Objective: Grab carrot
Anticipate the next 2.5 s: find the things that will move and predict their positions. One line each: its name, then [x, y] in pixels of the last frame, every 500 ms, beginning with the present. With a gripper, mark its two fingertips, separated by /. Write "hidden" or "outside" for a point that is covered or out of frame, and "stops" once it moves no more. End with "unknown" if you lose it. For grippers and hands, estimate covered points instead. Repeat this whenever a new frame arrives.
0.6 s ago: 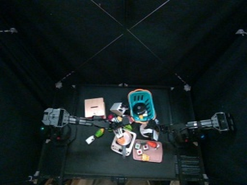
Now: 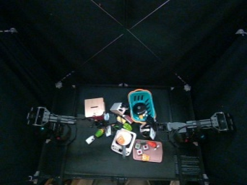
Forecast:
robot's left gripper: [120, 122]/[121, 130] [112, 112]/[113, 119] stops
robot's right gripper: [140, 134]/[142, 127] [145, 141]/[149, 137] [151, 149]/[156, 145] [152, 148]/[157, 143] [151, 148]/[156, 143] [151, 149]/[155, 144]

